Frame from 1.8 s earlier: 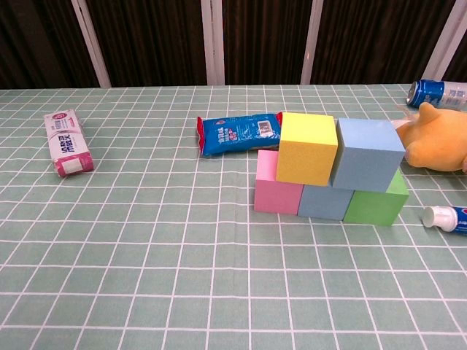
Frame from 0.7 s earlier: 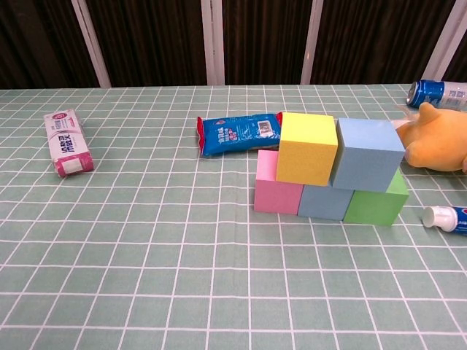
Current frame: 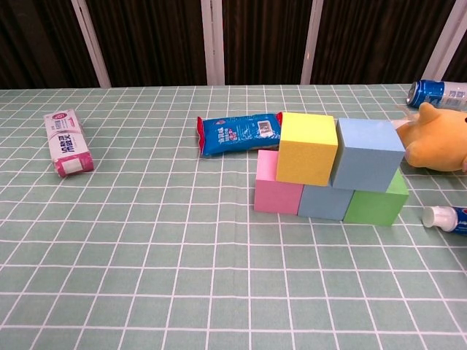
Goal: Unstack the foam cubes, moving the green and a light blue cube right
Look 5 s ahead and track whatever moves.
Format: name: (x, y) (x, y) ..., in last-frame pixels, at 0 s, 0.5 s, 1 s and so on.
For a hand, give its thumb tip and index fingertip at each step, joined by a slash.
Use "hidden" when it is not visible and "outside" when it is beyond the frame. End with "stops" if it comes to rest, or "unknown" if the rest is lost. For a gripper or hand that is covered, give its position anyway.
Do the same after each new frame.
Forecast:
green foam cube: (374, 193) (374, 193) (374, 193) (375, 191) (373, 185) (337, 160) (302, 127) (365, 124) (356, 131) (350, 146) (350, 157)
light blue foam cube: (325, 187) (325, 187) (325, 187) (326, 187) (323, 184) (281, 172) (239, 164) (262, 194) (265, 200) stops
light blue foam cube: (366, 154) (366, 154) (366, 154) (367, 152) (360, 144) (287, 125) (173, 129) (178, 204) (178, 216) stops
yellow foam cube: (306, 148) (306, 148) (306, 148) (307, 148) (303, 146) (241, 142) (142, 157) (124, 180) stops
pink foam cube: (279, 182) (279, 182) (279, 182) (279, 182) (276, 181) (240, 179) (195, 178) (210, 181) stops
five-fingered robot hand: outside (406, 214)/(409, 127) (381, 213)/(390, 138) (374, 209)/(384, 149) (373, 199)/(380, 153) (338, 174)/(345, 129) (304, 143)/(311, 94) (366, 139)/(374, 95) (358, 144)/(363, 103) (361, 153)/(372, 93) (370, 183)/(377, 101)

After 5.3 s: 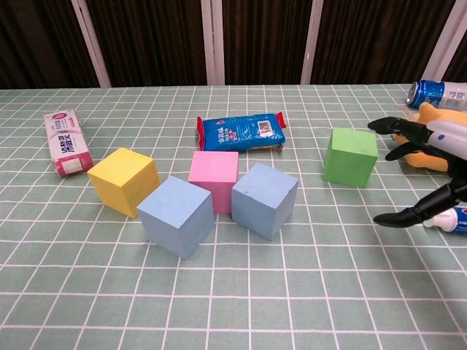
light blue foam cube: (265, 200) (265, 200) (265, 200) (265, 200) (275, 188) (277, 165) (352, 107) (428, 103) (443, 138) (442, 154) (458, 156)
orange plush toy: (436, 139) (436, 139) (436, 139) (436, 139) (436, 139) (436, 139) (436, 139) (436, 139) (436, 138) (438, 137) (448, 132)
five-fingered robot hand: (374, 219)/(368, 125) (301, 238)/(302, 140) (278, 218)/(290, 132) (252, 230)/(266, 143) (262, 203)/(283, 131) (267, 178)/(285, 106) (342, 118)/(366, 49) (422, 114)/(446, 46) (440, 148)/(456, 92) (436, 165)/(451, 97) (449, 168)/(466, 98)

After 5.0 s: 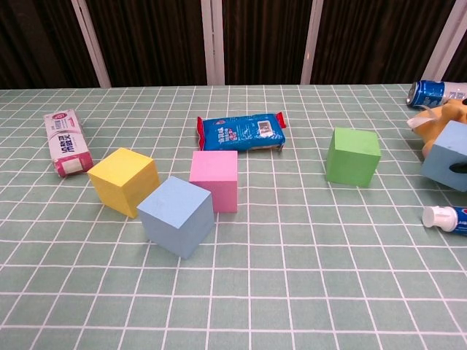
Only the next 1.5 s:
light blue foam cube: (458, 156) (457, 176) stops
five-fingered robot hand: (449, 168)/(466, 98) (459, 179)/(457, 106) outside outside

